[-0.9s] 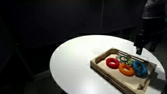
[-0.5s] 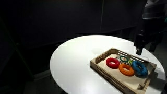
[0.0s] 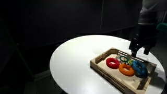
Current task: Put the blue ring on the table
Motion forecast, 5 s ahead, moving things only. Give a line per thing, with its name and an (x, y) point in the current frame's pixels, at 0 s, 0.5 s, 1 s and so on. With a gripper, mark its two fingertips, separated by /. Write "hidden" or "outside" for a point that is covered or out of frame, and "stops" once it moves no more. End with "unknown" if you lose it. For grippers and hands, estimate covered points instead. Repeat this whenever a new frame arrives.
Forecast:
blue ring: (140, 68) (140, 68) (138, 68) (136, 68) (134, 62) (135, 54) (140, 48) (144, 51) (145, 55) (143, 56) (143, 56)
gripper: (146, 55)/(134, 57) (141, 61)/(130, 64) (138, 66)/(128, 68) (134, 68)/(130, 70) (131, 63)/(127, 64) (132, 54)/(128, 54) (138, 49)/(133, 49) (141, 53)/(136, 52) (143, 57)/(138, 57) (145, 57)/(136, 56) (146, 53)/(133, 53)

